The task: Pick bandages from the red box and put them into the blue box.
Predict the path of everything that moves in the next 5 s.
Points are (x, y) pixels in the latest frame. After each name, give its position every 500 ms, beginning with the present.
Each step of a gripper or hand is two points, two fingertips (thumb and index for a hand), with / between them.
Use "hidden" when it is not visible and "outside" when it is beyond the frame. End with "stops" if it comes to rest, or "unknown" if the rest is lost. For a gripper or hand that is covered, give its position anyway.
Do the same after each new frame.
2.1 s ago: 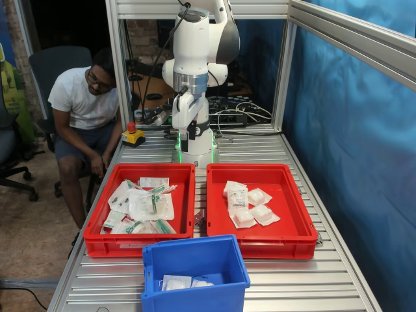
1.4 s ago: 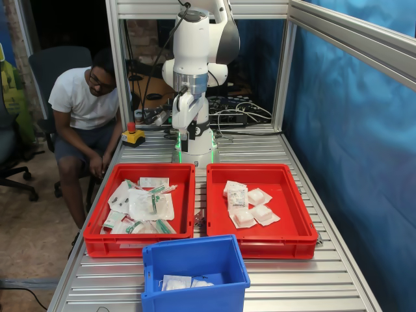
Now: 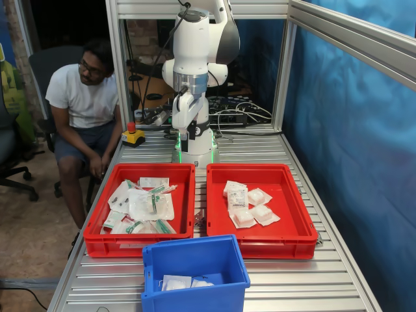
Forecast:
hand on the left: (104, 172)/(100, 177) (95, 172)/(92, 178) (85, 169)/(82, 176) (83, 169)/(80, 176) (88, 169)/(85, 175) (93, 169)/(90, 175) (103, 169)/(99, 175) (101, 162)/(98, 169) (98, 130)/(96, 138) (103, 77)/(104, 84) (100, 41)/(103, 49)
hand on the right: (102, 165)/(104, 173) (90, 161)/(96, 169) (76, 153)/(83, 163) (73, 152)/(80, 162) (79, 152)/(86, 161) (86, 153)/(93, 162) (84, 146)/(90, 155) (73, 137)/(78, 146) (80, 137)/(85, 146) (90, 145)/(93, 154) (92, 147)/(95, 155)
gripper: (192, 135)/(184, 146) (192, 135)/(184, 146) (192, 135)/(184, 146) (192, 135)/(184, 146) (192, 135)/(184, 146) (192, 135)/(184, 146) (192, 135)/(184, 146) (194, 135)/(188, 146) (205, 136)/(201, 148) (215, 147)/(214, 159) (221, 156)/(221, 169)

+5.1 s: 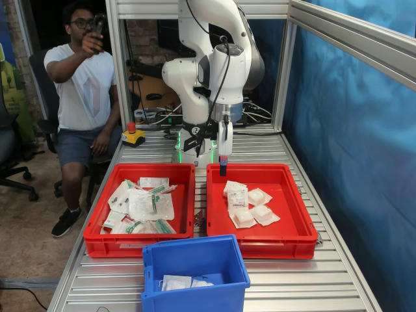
hand on the left: (99, 35)/(102, 43) (96, 27)/(100, 34) (97, 25)/(102, 32) (94, 111)/(94, 117) (94, 167)/(90, 174) (96, 166)/(93, 173) (97, 167)/(95, 175) (98, 169)/(96, 177) (98, 172)/(95, 181) (61, 136)/(58, 147) (57, 111)/(56, 120)
hand on the right: (92, 147)/(95, 155) (90, 147)/(94, 155) (90, 147)/(94, 155) (91, 147)/(94, 155) (90, 148)/(94, 155) (89, 149)/(93, 156) (90, 150)/(93, 156) (89, 152)/(94, 159) (88, 157)/(95, 163) (80, 107)/(84, 115) (69, 104)/(77, 120)
gripper: (221, 157)/(222, 170) (225, 167)/(227, 179) (228, 177)/(230, 190) (229, 180)/(232, 194) (234, 184)/(238, 197) (235, 191)/(240, 205) (236, 195)/(241, 209) (239, 202)/(244, 217) (239, 206)/(244, 221) (241, 211)/(246, 227) (243, 215)/(248, 230)

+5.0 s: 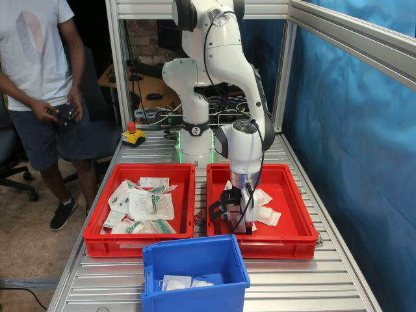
white bandage packet: (244, 221) (244, 221) (245, 222) (246, 224) (246, 226) (245, 225) (243, 225) (242, 224) (230, 211) (213, 198) (194, 188)
hand on the left: (57, 111)/(56, 120) (47, 101)/(52, 111) (27, 103)/(33, 113) (28, 102)/(33, 112) (28, 101)/(34, 110) (29, 101)/(35, 111) (30, 102)/(35, 112) (30, 103)/(36, 113) (29, 104)/(36, 114) (28, 105)/(34, 115) (25, 105)/(31, 115)
hand on the right: (69, 104)/(77, 120) (57, 98)/(64, 112) (35, 101)/(43, 115) (39, 100)/(47, 112) (37, 97)/(46, 111) (37, 97)/(47, 111) (40, 98)/(48, 112) (42, 98)/(50, 112) (41, 99)/(51, 112) (38, 100)/(49, 113) (37, 101)/(44, 115)
gripper: (243, 215)/(248, 230) (244, 216)/(249, 231) (245, 217)/(250, 233) (246, 218)/(251, 234) (246, 221)/(250, 232) (248, 225)/(250, 229) (249, 225)/(250, 229) (247, 225)/(248, 228) (236, 212)/(236, 215) (217, 192)/(217, 195) (193, 175)/(191, 177)

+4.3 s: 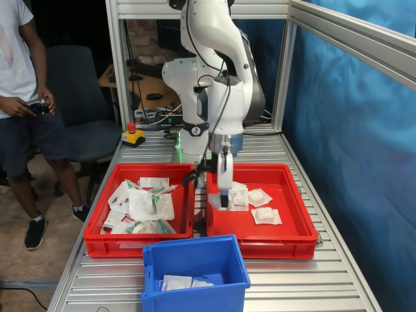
white bandage packet: (221, 201) (202, 192) (183, 182) (179, 201) (180, 216) (182, 231) (184, 243) (182, 252) (177, 274) (175, 283) (175, 283)
hand on the left: (29, 105)/(35, 115) (26, 105)/(32, 115) (23, 105)/(29, 115) (27, 106)/(32, 116) (31, 101)/(37, 111) (30, 94)/(36, 102) (32, 93)/(39, 100) (31, 92)/(38, 100) (28, 87)/(33, 95) (28, 85)/(32, 93) (29, 81)/(36, 88)
hand on the right: (39, 99)/(51, 112) (38, 100)/(46, 115) (36, 101)/(41, 117) (31, 97)/(39, 110) (36, 99)/(41, 112) (44, 100)/(43, 117) (48, 96)/(40, 108) (59, 88)/(51, 103) (50, 89)/(53, 105) (55, 23)/(61, 26) (51, 55)/(55, 69)
gripper: (224, 198)/(224, 200) (203, 184)/(202, 187) (183, 173)/(181, 174) (181, 201)/(179, 203) (181, 209)/(180, 211) (186, 227)/(184, 229) (187, 240)/(186, 243) (188, 239)/(185, 244) (189, 236)/(184, 247) (188, 227)/(181, 243) (187, 196)/(179, 209)

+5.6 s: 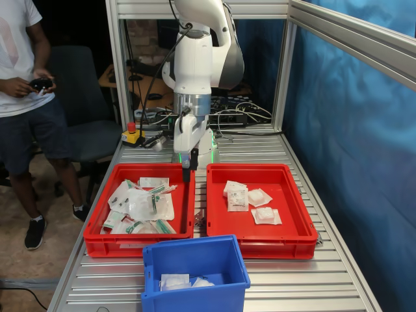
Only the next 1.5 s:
hand on the left: (31, 83)/(36, 91) (28, 88)/(34, 94) (25, 92)/(31, 97) (23, 95)/(30, 99)
gripper: (193, 164)/(186, 175) (198, 156)/(193, 167) (199, 159)/(194, 171) (199, 160)/(194, 172)

